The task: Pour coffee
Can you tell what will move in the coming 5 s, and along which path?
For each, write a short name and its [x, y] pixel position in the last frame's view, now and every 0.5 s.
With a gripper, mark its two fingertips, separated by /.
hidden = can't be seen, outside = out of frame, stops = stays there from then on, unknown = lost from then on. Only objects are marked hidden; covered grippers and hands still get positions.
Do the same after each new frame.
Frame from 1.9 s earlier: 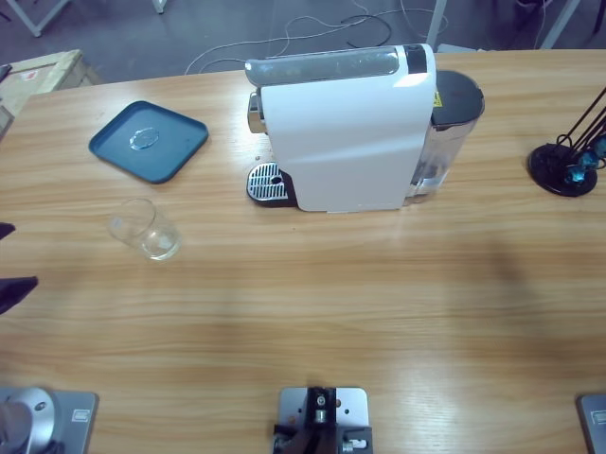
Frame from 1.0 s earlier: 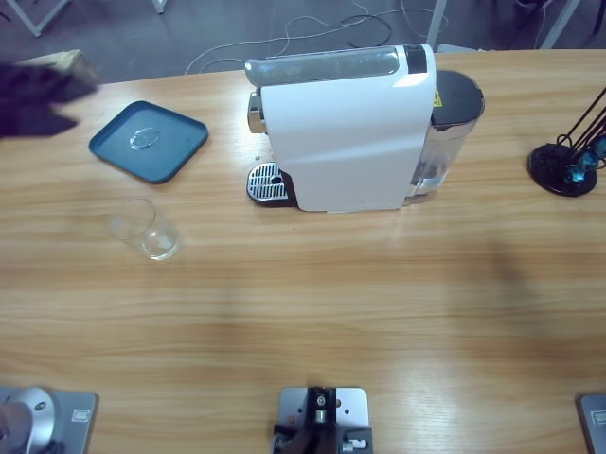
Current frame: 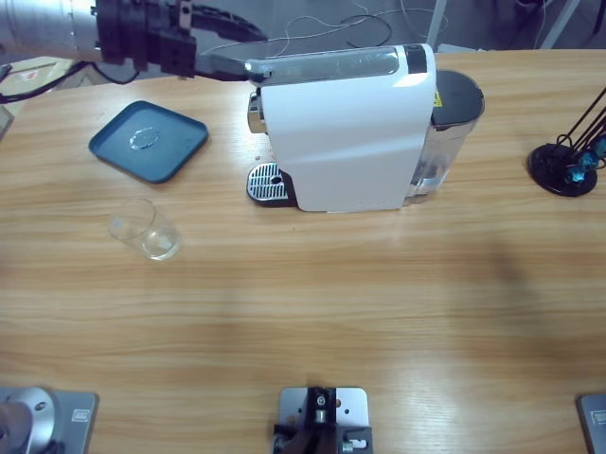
silver coffee machine lid: [322, 66] [350, 50] [379, 33] [396, 24] stops
copper coffee capsule: hidden hidden hidden hidden hidden hidden hidden hidden [273, 38] [279, 43] [284, 57]
left gripper: [267, 38]/[265, 76] [215, 67]/[230, 105] [162, 97]/[194, 134] [129, 118]/[176, 157] [127, 130]/[181, 171] [122, 143]/[175, 181] [116, 149]/[169, 187] [103, 151]/[156, 190] [88, 151]/[140, 193] [89, 160]/[140, 201] [91, 164]/[141, 206]
right gripper: outside outside outside outside outside outside outside outside [279, 64]/[281, 40] [285, 71]/[287, 46] [289, 84]/[291, 59]

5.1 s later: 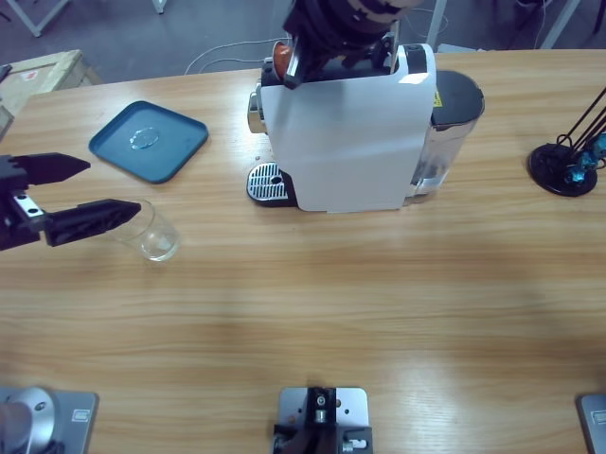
silver coffee machine lid: [396, 24] [396, 24] [396, 24] [396, 24] [396, 24] [394, 24] [387, 23] [374, 25] [343, 39] [318, 52] [319, 57]
right gripper: [290, 87]/[292, 61] [296, 81]/[299, 49] outside outside outside outside outside outside outside [271, 56]/[271, 47] [279, 63]/[279, 53]

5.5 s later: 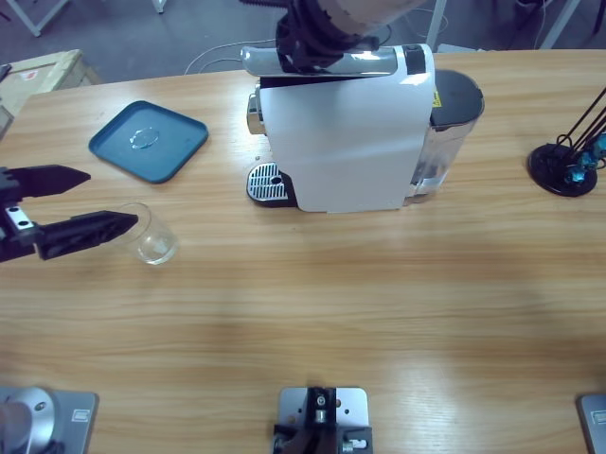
clear glass cup: [142, 233] [142, 233] [143, 234] [143, 235] [143, 235] [145, 234] [165, 210] [225, 173] [251, 160] [254, 161] [254, 166]
left gripper: [91, 177]/[138, 219] [95, 195]/[137, 221] [99, 213]/[136, 223] [107, 227]/[139, 224] [132, 226]/[161, 223] [138, 218]/[175, 229] [164, 180]/[198, 226] [226, 141]/[252, 190] [254, 129]/[277, 177] [261, 131]/[280, 177] [261, 129]/[283, 184]
right gripper: [287, 70]/[287, 60] [354, 114]/[381, 85] [421, 159]/[475, 110] [475, 195]/[550, 132] [474, 198]/[552, 140] [496, 198]/[571, 144] [555, 194]/[604, 144] [568, 206]/[604, 155] [571, 210]/[604, 158] [566, 207]/[604, 155] [562, 206]/[604, 154]

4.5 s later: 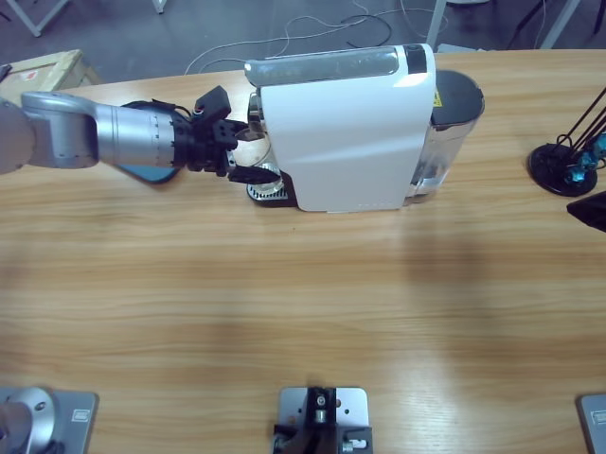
left gripper: [261, 131]/[280, 177] [261, 129]/[283, 184] [240, 117]/[259, 172] [207, 127]/[233, 180] [175, 138]/[208, 188] [148, 146]/[188, 194] stops
right gripper: [566, 207]/[604, 155] [562, 206]/[604, 154] [551, 198]/[604, 146] [500, 139]/[537, 103] [450, 80]/[468, 61] [409, 34]/[412, 28] [406, 39]/[410, 33] [412, 43]/[415, 37] [419, 46]/[422, 41] [403, 34]/[407, 28] [395, 30]/[399, 24]

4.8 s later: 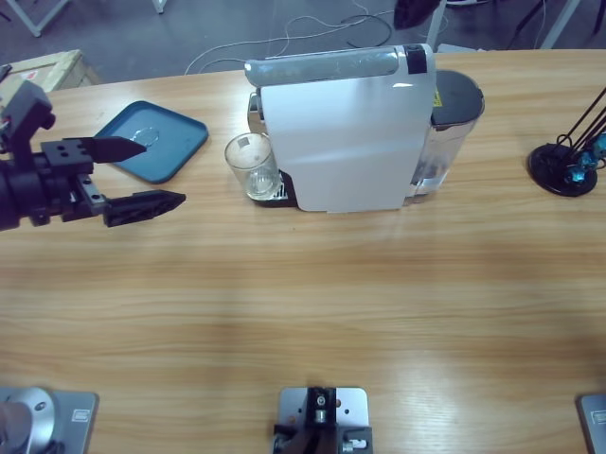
left gripper: [147, 149]/[187, 197] [145, 148]/[185, 196] [146, 149]/[186, 197] [149, 151]/[187, 200] [153, 154]/[189, 203] [154, 157]/[190, 207] [152, 157]/[188, 208] [151, 157]/[187, 208] [151, 156]/[187, 208] [154, 145]/[186, 201] [213, 126]/[236, 174]
right gripper: [396, 29]/[400, 24] [394, 30]/[398, 25] [395, 31]/[398, 25] [400, 48]/[405, 38] [471, 134]/[513, 102] [531, 195]/[603, 145] [528, 198]/[594, 147] [526, 199]/[590, 149] [525, 201]/[589, 151] [524, 204]/[588, 153] [525, 236]/[589, 183]

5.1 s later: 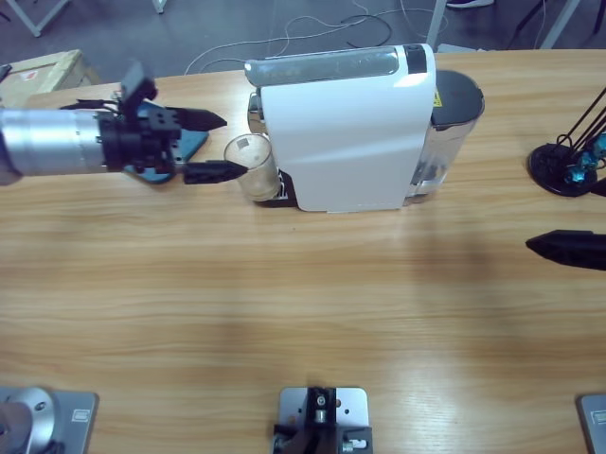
clear glass cup: [252, 166] [252, 166] [252, 166] [251, 166] [237, 161] [170, 132] [134, 122] [132, 127] stops
left gripper: [227, 123]/[248, 169] [244, 126]/[264, 170] [246, 130]/[266, 172] [248, 133]/[268, 173] [235, 132]/[256, 166] [160, 111]/[189, 128] [119, 106]/[151, 111] [117, 117]/[151, 123] [84, 96]/[130, 110] [75, 144]/[118, 175] [75, 184]/[114, 226]
right gripper: [526, 243]/[589, 190] [520, 255]/[579, 201] [517, 255]/[576, 201] [515, 255]/[573, 201] [522, 256]/[575, 202] [563, 259]/[594, 206] [572, 257]/[604, 205] [560, 253]/[604, 201] [564, 242]/[604, 190] [565, 231]/[604, 179] [564, 224]/[604, 172]

